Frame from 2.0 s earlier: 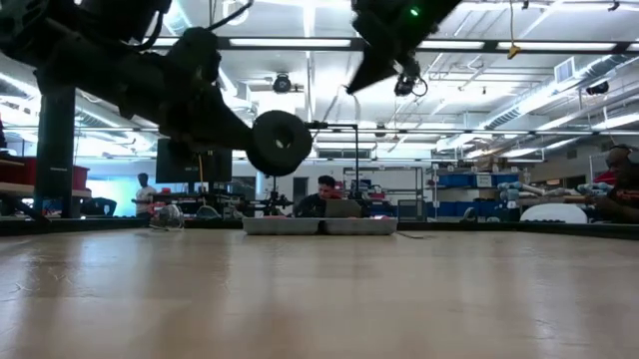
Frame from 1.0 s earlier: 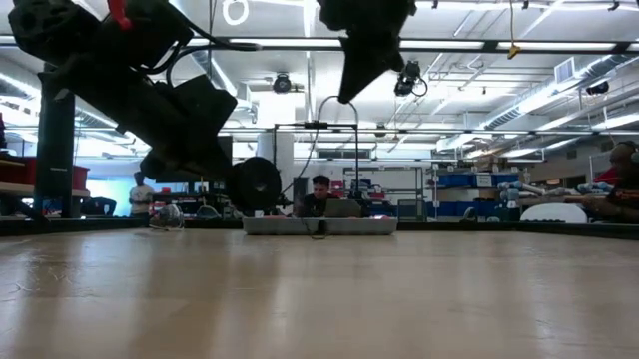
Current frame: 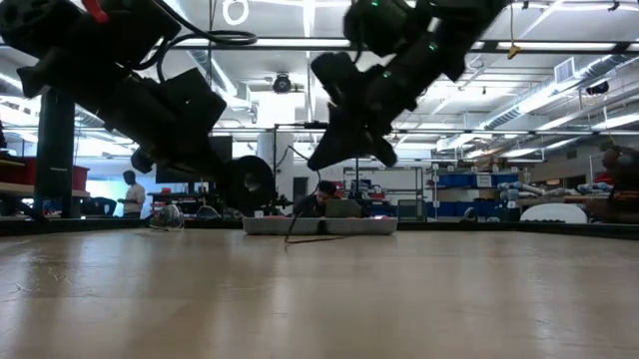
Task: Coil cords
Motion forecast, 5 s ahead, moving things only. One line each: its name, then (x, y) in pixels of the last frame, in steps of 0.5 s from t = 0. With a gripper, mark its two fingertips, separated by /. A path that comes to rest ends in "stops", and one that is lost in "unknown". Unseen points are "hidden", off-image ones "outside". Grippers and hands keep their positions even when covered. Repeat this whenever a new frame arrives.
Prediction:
black spool: (247, 183) (262, 158) (263, 160) (245, 183) (247, 174) (261, 152) (280, 130) (301, 96) (307, 89) (302, 85) (301, 82)
thin black cord: (308, 202) (321, 194) (309, 187) (297, 174) (277, 149) (274, 131) (282, 126) (291, 135) (301, 156) (328, 191) (357, 202)
robot's left gripper: (230, 177)/(230, 177) (245, 154)/(245, 154) (246, 155)/(246, 155) (229, 176)/(229, 176) (230, 175)/(230, 175) (247, 141)/(247, 141) (267, 129)/(267, 129) (288, 94)/(288, 94) (288, 94)/(288, 94) (284, 87)/(284, 87) (285, 84)/(285, 84)
robot's right gripper: (310, 165)/(310, 165) (345, 164)/(345, 164) (340, 157)/(340, 157) (309, 118)/(309, 118) (288, 71)/(288, 71) (275, 45)/(275, 45) (282, 3)/(282, 3) (310, 35)/(310, 35) (320, 67)/(320, 67) (372, 170)/(372, 170) (434, 203)/(436, 211)

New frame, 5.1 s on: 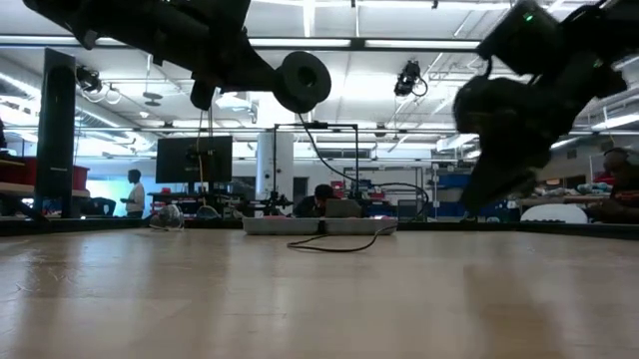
black spool: (302, 82) (303, 80) (305, 60) (304, 61) (303, 62) (307, 88) (312, 121) (313, 117) (320, 102) (323, 85) (307, 71)
thin black cord: (363, 201) (364, 200) (357, 189) (361, 187) (365, 185) (366, 167) (367, 145) (317, 170) (324, 179) (355, 177) (351, 179)
robot's left gripper: (285, 84)/(285, 84) (285, 81)/(285, 81) (288, 64)/(288, 64) (287, 59)/(287, 59) (287, 61)/(287, 61) (286, 79)/(286, 79) (295, 123)/(295, 123) (296, 121)/(296, 121) (304, 95)/(304, 95) (309, 84)/(309, 84) (290, 83)/(290, 83)
robot's right gripper: (459, 202)/(461, 209) (417, 126)/(419, 132) (354, 157)/(356, 162) (351, 170)/(353, 174) (357, 167)/(358, 167) (405, 130)/(405, 130) (335, 63)/(335, 63) (286, 78)/(286, 78) (312, 113)/(312, 113) (358, 154)/(358, 154) (407, 157)/(408, 158)

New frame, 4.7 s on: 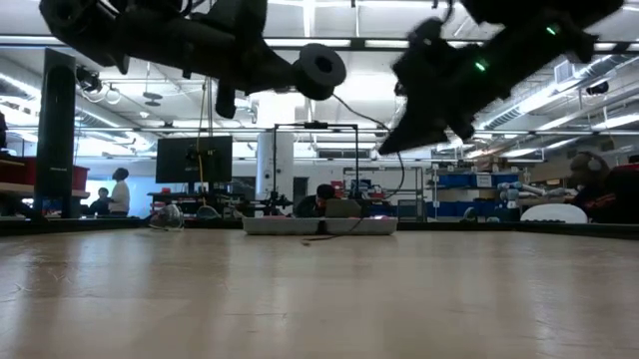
black spool: (318, 72) (299, 70) (301, 70) (302, 75) (303, 78) (304, 75) (293, 135) (282, 158) (288, 143) (295, 128) (299, 113)
thin black cord: (371, 172) (337, 184) (341, 181) (343, 182) (345, 183) (351, 183) (357, 195) (337, 165) (317, 177) (297, 189) (297, 199)
robot's left gripper: (304, 76)/(304, 76) (285, 77)/(285, 77) (285, 77)/(285, 77) (285, 87)/(285, 87) (287, 86)/(287, 86) (288, 82)/(288, 82) (277, 136)/(277, 136) (265, 159)/(265, 159) (274, 145)/(274, 145) (280, 127)/(280, 127) (283, 116)/(283, 116)
robot's right gripper: (377, 150)/(378, 150) (428, 186)/(428, 188) (390, 170)/(390, 172) (356, 143)/(358, 145) (367, 179)/(368, 178) (368, 179)/(369, 179) (372, 179)/(372, 179) (321, 104)/(321, 104) (287, 96)/(287, 96) (274, 135)/(274, 135) (312, 198)/(314, 199)

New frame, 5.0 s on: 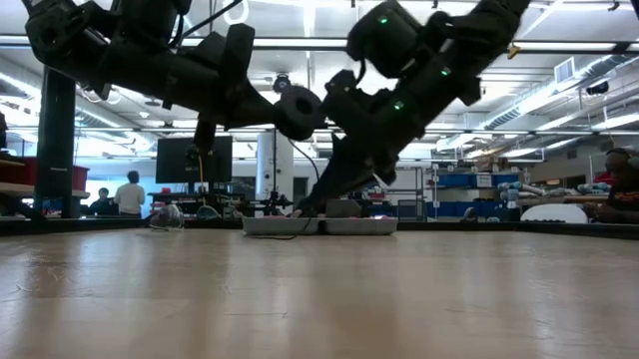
black spool: (299, 113) (301, 102) (303, 94) (304, 94) (304, 100) (303, 110) (302, 120) (317, 133) (341, 148) (354, 142) (330, 130)
thin black cord: (297, 199) (286, 194) (277, 190) (275, 190) (290, 182) (317, 167) (344, 152) (354, 141) (354, 132) (359, 162) (375, 174)
robot's left gripper: (283, 116)/(283, 116) (285, 112)/(285, 112) (289, 99)/(289, 99) (290, 97)/(290, 97) (290, 97)/(290, 97) (290, 94)/(290, 94) (290, 111)/(290, 111) (285, 142)/(285, 142) (319, 160)/(319, 160) (338, 140)/(338, 140) (313, 132)/(313, 132)
robot's right gripper: (312, 198)/(314, 199) (361, 177)/(362, 180) (333, 167)/(334, 168) (280, 207)/(286, 208) (269, 215)/(275, 216) (291, 233)/(292, 233) (370, 165)/(370, 165) (348, 133)/(348, 133) (329, 114)/(329, 114) (331, 147)/(331, 147) (351, 168)/(352, 168)

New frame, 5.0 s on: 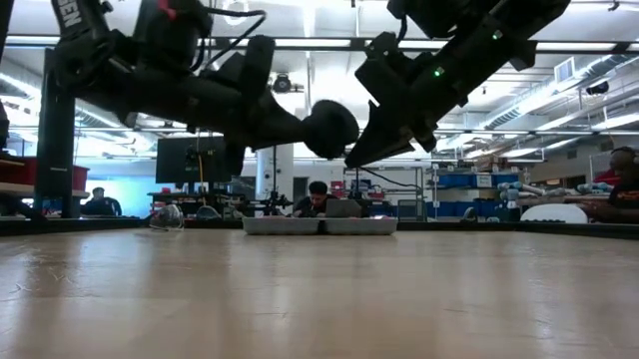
black spool: (330, 130) (313, 137) (306, 141) (307, 138) (308, 135) (309, 135) (309, 135) (308, 157) (323, 162) (333, 156) (340, 141)
thin black cord: (375, 174) (355, 191) (347, 198) (346, 197) (345, 195) (346, 194) (348, 190) (343, 151) (328, 139) (324, 157) (333, 178)
robot's left gripper: (313, 132)/(313, 132) (295, 142)/(295, 142) (288, 147)/(288, 147) (289, 145)/(289, 145) (291, 140)/(291, 140) (291, 140)/(291, 140) (291, 140)/(291, 140) (289, 159)/(289, 159) (310, 168)/(310, 168) (317, 153)/(317, 153) (320, 149)/(320, 149)
robot's right gripper: (351, 168)/(352, 168) (368, 185)/(370, 185) (397, 204)/(404, 204) (413, 205)/(419, 210) (353, 237)/(360, 239) (348, 236)/(356, 237) (347, 235)/(348, 235) (352, 154)/(352, 155) (313, 123)/(313, 123) (307, 168)/(307, 168) (318, 181)/(318, 181)

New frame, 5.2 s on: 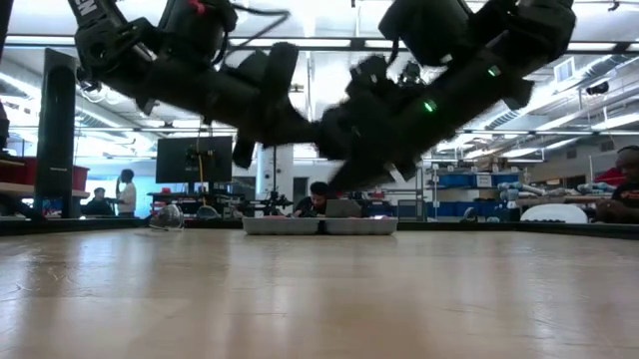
black spool: (342, 134) (336, 146) (321, 171) (310, 195) (299, 209) (269, 212) (284, 212) stops
thin black cord: (337, 183) (363, 213) (377, 219) (369, 235) (352, 238) (334, 229) (334, 237) stops
robot's left gripper: (323, 139)/(323, 139) (320, 148)/(320, 147) (303, 174)/(303, 174) (292, 194)/(294, 192) (278, 207)/(283, 203) (252, 178)/(256, 176) (251, 173)/(256, 172) (251, 176)/(255, 174) (243, 168)/(244, 168) (223, 183)/(223, 183) (222, 185)/(222, 185)
robot's right gripper: (322, 190)/(324, 191) (364, 230)/(368, 229) (396, 223)/(399, 221) (400, 150)/(402, 150) (403, 151)/(406, 151) (423, 183)/(426, 182) (439, 206)/(441, 206) (449, 217)/(451, 218) (430, 191)/(432, 193) (360, 143)/(360, 144) (293, 168)/(293, 168)

